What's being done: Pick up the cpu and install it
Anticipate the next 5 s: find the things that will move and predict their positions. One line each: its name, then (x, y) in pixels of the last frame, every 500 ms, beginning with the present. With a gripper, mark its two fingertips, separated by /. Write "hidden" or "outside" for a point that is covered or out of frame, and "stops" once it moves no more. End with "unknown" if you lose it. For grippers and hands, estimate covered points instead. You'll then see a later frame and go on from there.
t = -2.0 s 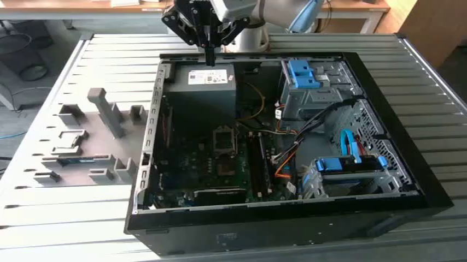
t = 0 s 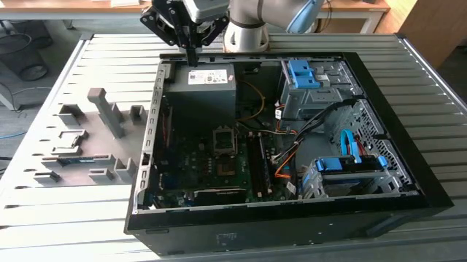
gripper: (193, 65)/(193, 65) (183, 65)/(183, 65) (174, 65)/(174, 65) (166, 66)/(166, 66) (159, 66)/(159, 66) (152, 66)/(152, 66) (146, 67)/(146, 67) (140, 67)/(140, 67) (134, 67)/(134, 67) (128, 68)/(128, 68) (123, 68)/(123, 68)

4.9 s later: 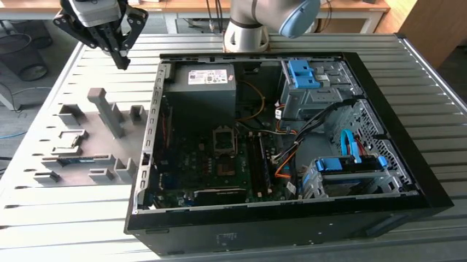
gripper: (124, 68)/(124, 68) (120, 68)/(120, 68) (117, 68)/(117, 68) (115, 69)/(115, 69) (112, 69)/(112, 69) (107, 69)/(107, 69) (100, 70)/(100, 70) (93, 71)/(93, 71) (88, 73)/(88, 73) (81, 74)/(81, 74) (74, 75)/(74, 75)

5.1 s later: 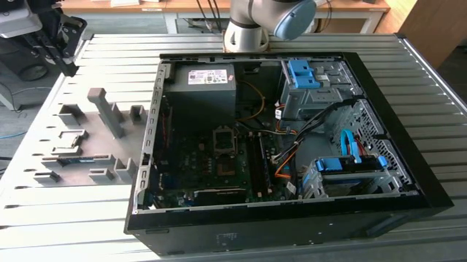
gripper: (73, 75)/(73, 75) (67, 76)/(67, 76) (62, 76)/(62, 76) (58, 77)/(58, 77) (53, 77)/(53, 77) (48, 78)/(48, 78) (42, 78)/(42, 78) (37, 79)/(36, 79) (32, 80)/(32, 80) (28, 80)/(28, 80) (24, 80)/(23, 80)

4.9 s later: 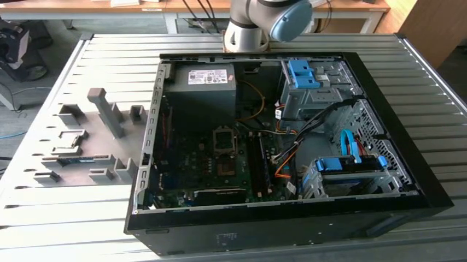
gripper: (24, 80)/(24, 80) (21, 81)/(21, 81) (17, 81)/(17, 81) (13, 82)/(13, 82) (9, 82)/(9, 82) (4, 83)/(4, 83) (1, 83)/(1, 83) outside outside (7, 91)/(6, 91) (19, 95)/(19, 95)

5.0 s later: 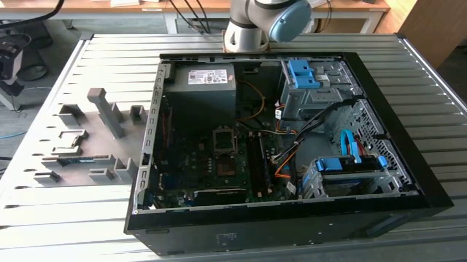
gripper: (19, 95)/(19, 95) (26, 98)/(26, 98) (35, 101)/(35, 101) (39, 104)/(39, 104) (42, 108)/(42, 108) (45, 111)/(45, 111) (47, 113)/(47, 113) (50, 116)/(50, 116) (52, 118)/(52, 118) (53, 120)/(53, 120) (54, 121)/(54, 121)

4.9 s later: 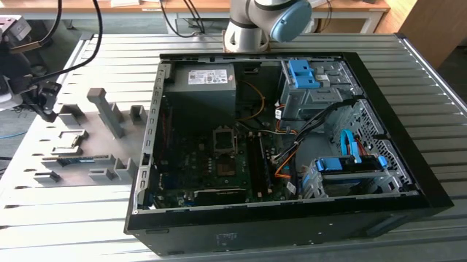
gripper: (54, 121)/(54, 121) (55, 123)/(55, 123) (57, 124)/(57, 124) (59, 126)/(59, 126) (61, 128)/(61, 128) (62, 130)/(62, 130) (63, 131)/(63, 131) (63, 131)/(63, 131) (63, 131)/(63, 131) (65, 131)/(61, 131) (69, 131)/(57, 131)

